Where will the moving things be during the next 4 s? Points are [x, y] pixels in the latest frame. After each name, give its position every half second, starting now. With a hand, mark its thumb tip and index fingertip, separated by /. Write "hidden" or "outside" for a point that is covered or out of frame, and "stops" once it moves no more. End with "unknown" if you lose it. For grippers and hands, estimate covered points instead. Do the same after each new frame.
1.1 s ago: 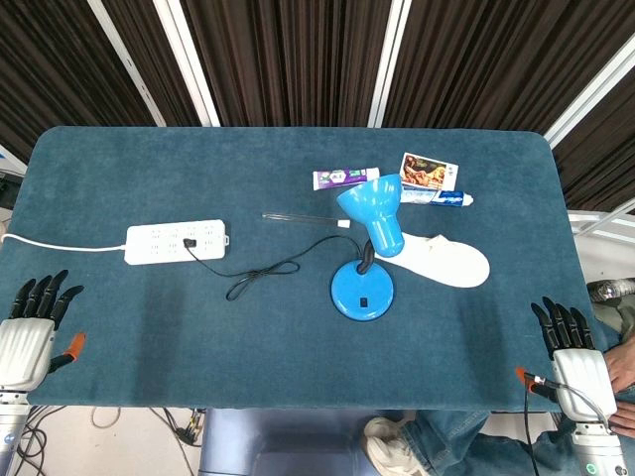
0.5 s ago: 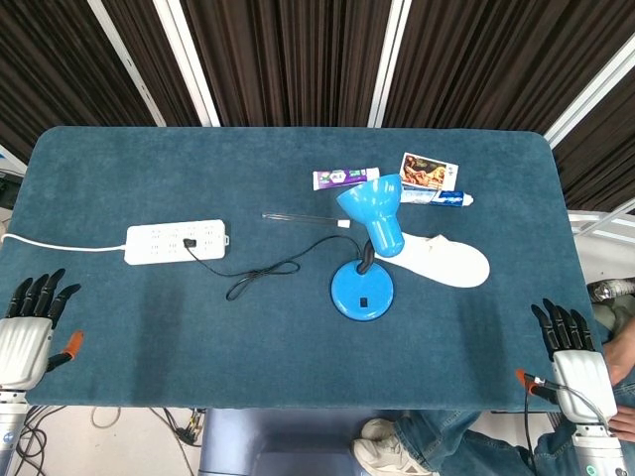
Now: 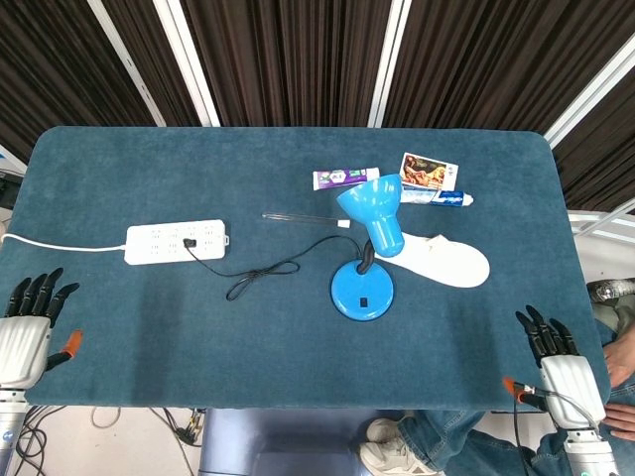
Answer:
right robot hand: [504, 378]/[516, 312] [456, 352]/[447, 304] [399, 336]/[386, 290] [371, 339]/[359, 295] [369, 340]/[360, 299] [372, 341]/[363, 301] [375, 343]/[364, 302] [381, 338]/[372, 297] [441, 345]/[439, 291]

